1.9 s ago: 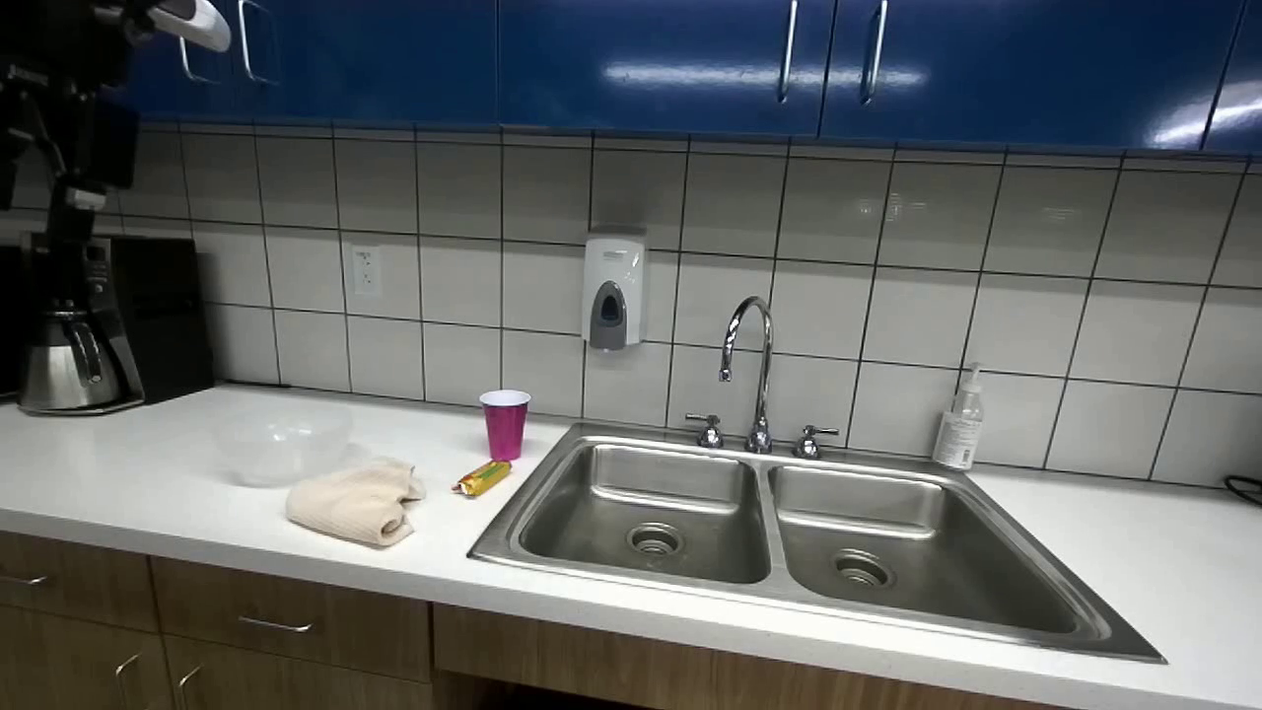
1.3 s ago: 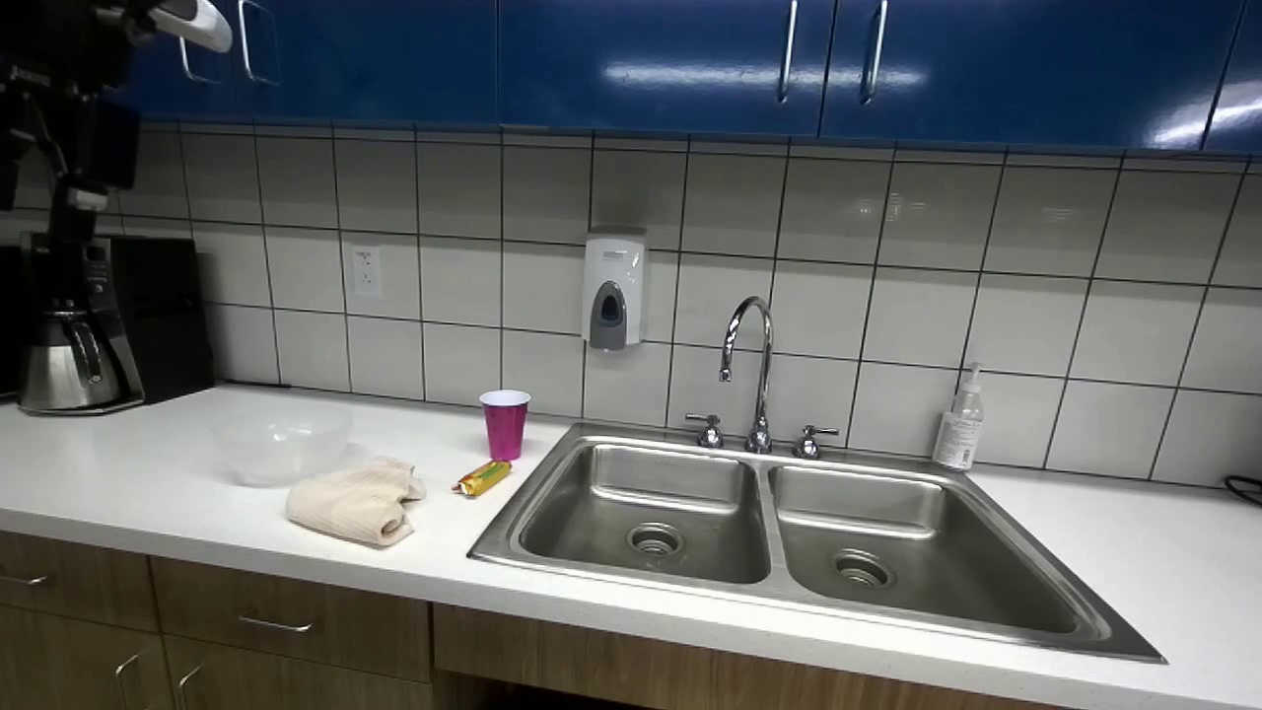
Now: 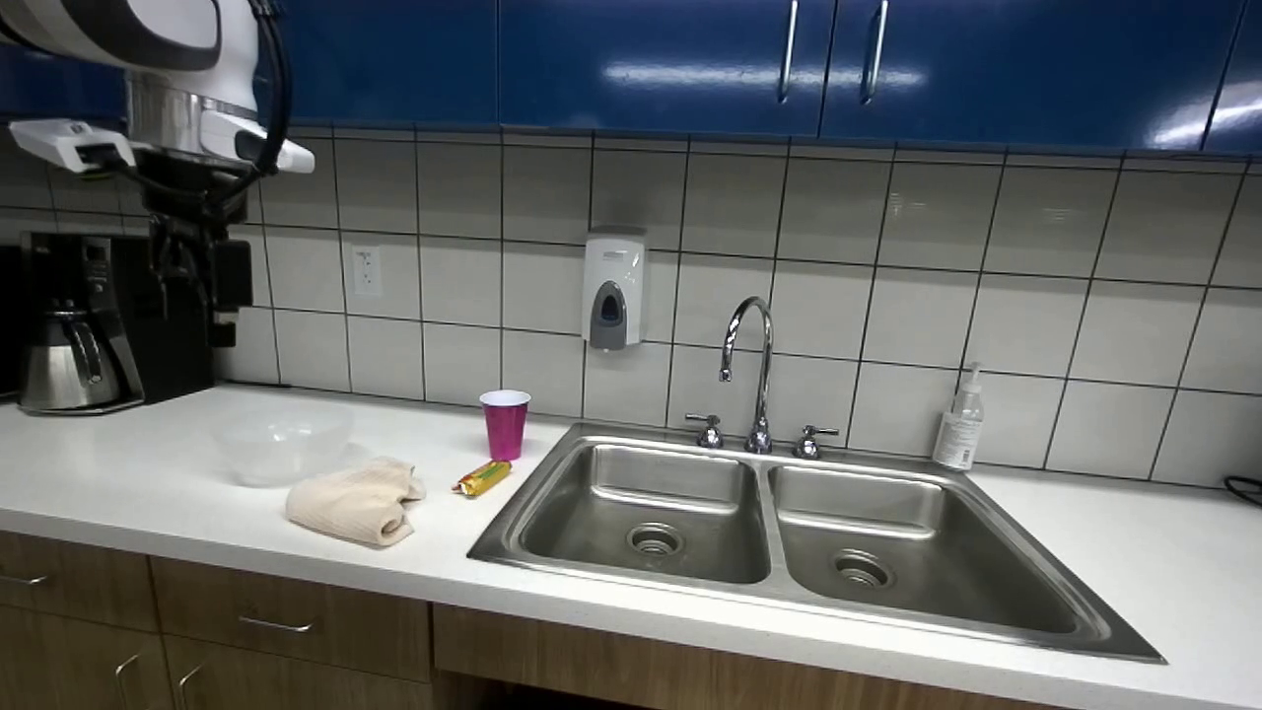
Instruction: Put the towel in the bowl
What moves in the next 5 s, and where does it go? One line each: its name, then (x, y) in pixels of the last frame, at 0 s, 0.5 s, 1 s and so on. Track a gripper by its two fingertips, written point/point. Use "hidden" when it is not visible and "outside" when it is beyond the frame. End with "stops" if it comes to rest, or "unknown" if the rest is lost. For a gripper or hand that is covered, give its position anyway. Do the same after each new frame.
gripper: (223, 344)/(179, 321) (258, 383)/(226, 362) (279, 420)/(256, 399) (303, 435)/(287, 413) (333, 452)/(323, 432) (348, 465)/(342, 445) (364, 478)/(361, 456) (376, 492)/(374, 471) (378, 501)/(377, 483) (380, 501)/(380, 495) (381, 497)/(381, 496)

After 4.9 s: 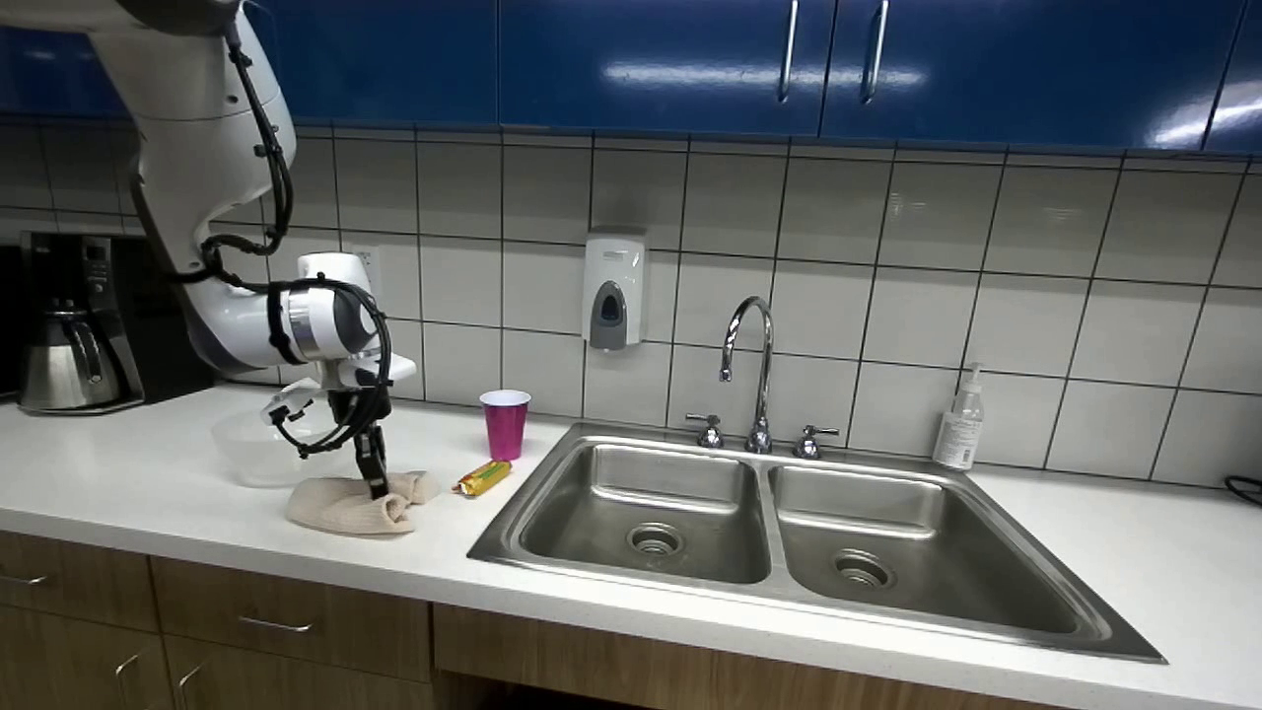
beige towel: (359, 503) (363, 488) (363, 448) (351, 407) (327, 361) (294, 330) (277, 331) (261, 335) (260, 361) (260, 389) (269, 407)
gripper: (381, 498)/(381, 497) (384, 470)/(384, 469) (380, 408)/(380, 407) (373, 355)/(373, 354) (347, 307)/(346, 306) (312, 274)/(311, 273) (288, 270)/(287, 268) (276, 279)/(275, 278) (269, 296)/(268, 295) (275, 329)/(274, 327) (279, 356)/(278, 354)

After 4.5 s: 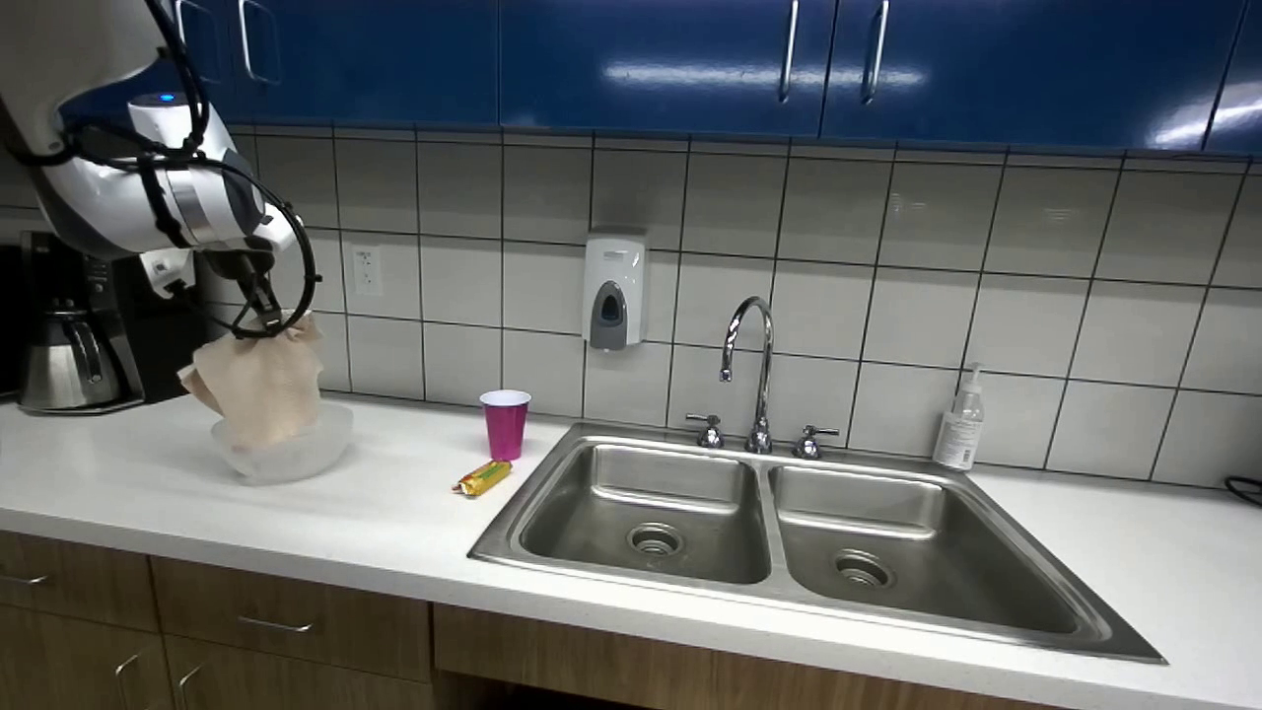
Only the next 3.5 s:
beige towel: (260, 391) (270, 408) (278, 425) (278, 434) stops
gripper: (275, 331)/(274, 329) (280, 358)/(279, 356) (296, 386)/(295, 385) (290, 402)/(281, 391) (286, 400)/(264, 374) (273, 371)/(245, 343) (247, 349)/(210, 320) (242, 327)/(194, 299)

